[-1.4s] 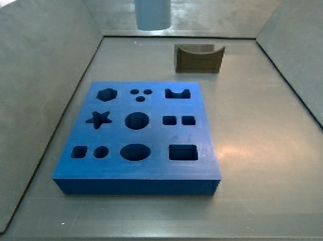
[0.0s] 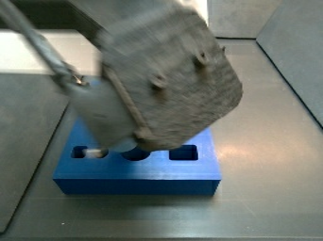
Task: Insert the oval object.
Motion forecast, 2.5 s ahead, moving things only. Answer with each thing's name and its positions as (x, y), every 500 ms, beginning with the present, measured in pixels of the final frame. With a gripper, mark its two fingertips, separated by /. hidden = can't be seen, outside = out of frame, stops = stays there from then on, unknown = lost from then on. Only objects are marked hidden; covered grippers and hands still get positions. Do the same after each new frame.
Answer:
gray-blue oval peg: (116, 116) (134, 126) (133, 126) (123, 132) (132, 141) (138, 146)
robot gripper: (95, 111)/(136, 113) (115, 125)/(154, 127) (114, 126)/(153, 128) (104, 133)/(143, 135) (115, 142)/(150, 144) (122, 146)/(155, 148)

